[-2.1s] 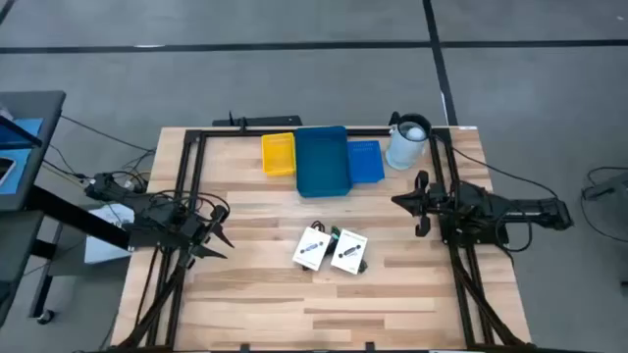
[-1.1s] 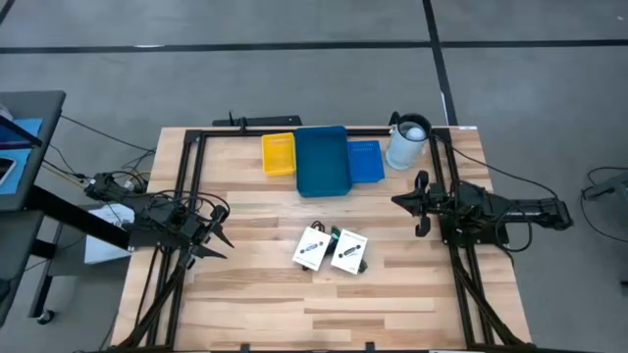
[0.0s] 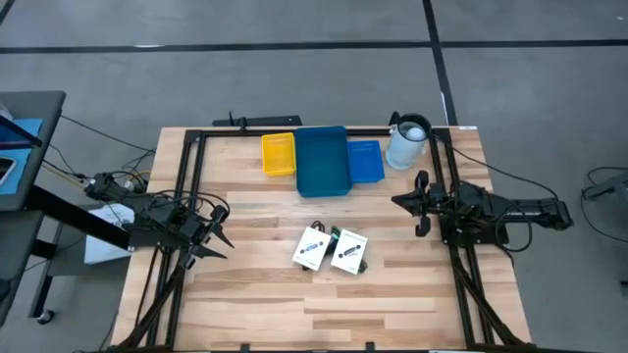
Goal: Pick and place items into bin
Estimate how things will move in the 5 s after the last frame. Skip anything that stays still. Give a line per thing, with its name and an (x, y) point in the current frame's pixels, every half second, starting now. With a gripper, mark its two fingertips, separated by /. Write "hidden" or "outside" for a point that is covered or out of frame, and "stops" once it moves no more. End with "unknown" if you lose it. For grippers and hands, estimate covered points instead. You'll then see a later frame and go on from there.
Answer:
robot's right gripper: (391, 199)/(391, 199) (392, 198)/(392, 198) (399, 187)/(399, 187) (405, 193)/(405, 189) (386, 210)/(386, 197) (379, 219)/(378, 208) (380, 235)/(380, 229) (378, 231)/(380, 226) (377, 239)/(381, 234) (372, 243)/(377, 238) (368, 249)/(373, 244)

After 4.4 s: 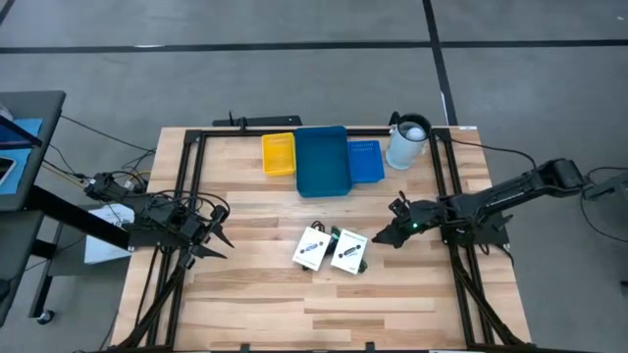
robot's right gripper: (372, 241)/(376, 236) (368, 249)/(373, 244) (366, 245)/(372, 241) (365, 243)/(370, 239) (364, 240)/(370, 236) (363, 239)/(369, 236) (363, 239)/(369, 235) (362, 241)/(368, 238) (357, 243)/(362, 240) stops

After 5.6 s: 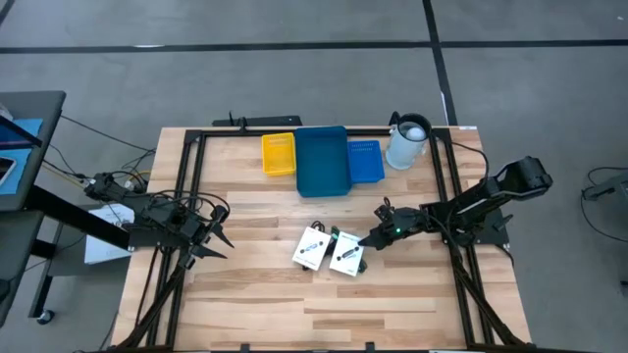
white adapter box: (347, 254) (347, 254) (347, 254) (348, 253) (347, 248) (355, 213) (363, 179) (371, 144) (376, 147) (380, 152) (384, 155)
robot's right gripper: (359, 244)/(361, 242) (359, 244)/(361, 243) (360, 242)/(361, 241) (362, 241)/(363, 240) (362, 235)/(362, 234) (364, 202)/(364, 201) (376, 164)/(377, 163) (387, 148)/(389, 147) (390, 150)/(393, 149) (392, 156)/(395, 155) (394, 157)/(397, 156)

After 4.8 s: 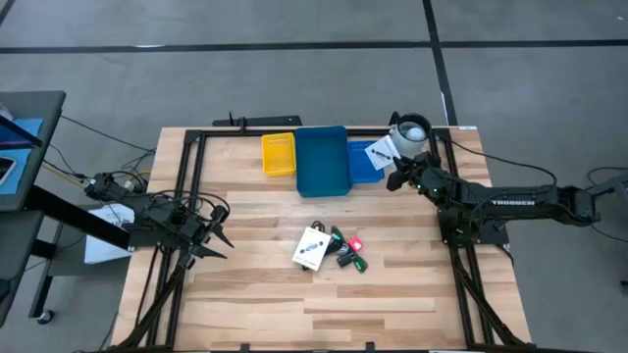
white adapter box: (383, 153) (386, 158) (389, 164) stops
small blue basket: (365, 162) (369, 164) (373, 167) stops
robot's left gripper: (233, 249)/(227, 258) (233, 249)/(227, 258) (233, 249)/(227, 258) (233, 249)/(227, 258) (233, 249)/(227, 258) (233, 249)/(227, 258) (238, 240)/(234, 249) (232, 238)/(226, 247) (220, 212)/(215, 222) (238, 205)/(237, 214) (257, 223)/(257, 233)
robot's right gripper: (394, 157)/(397, 156) (394, 157)/(397, 156) (393, 157)/(398, 156) (393, 157)/(397, 155) (372, 179)/(373, 174) (374, 219)/(372, 213) (374, 223)/(372, 216) (373, 219)/(371, 212) (372, 220)/(371, 213) (371, 216)/(370, 209) (371, 215)/(370, 208)

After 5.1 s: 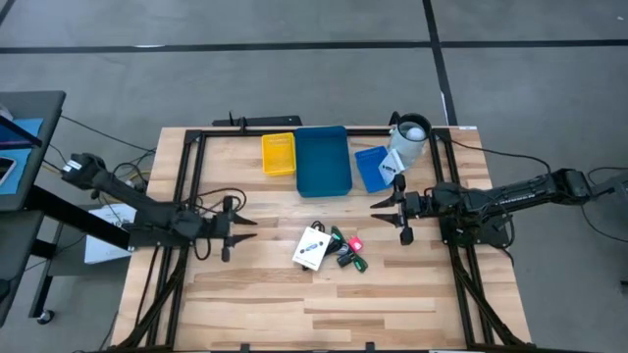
robot's left gripper: (258, 225)/(258, 234) (260, 229)/(260, 238) (268, 233)/(266, 240) (276, 240)/(273, 246) (279, 242)/(274, 247) (281, 247)/(275, 252) (284, 252)/(279, 257) (284, 254)/(279, 259) (294, 255)/(289, 259) stops

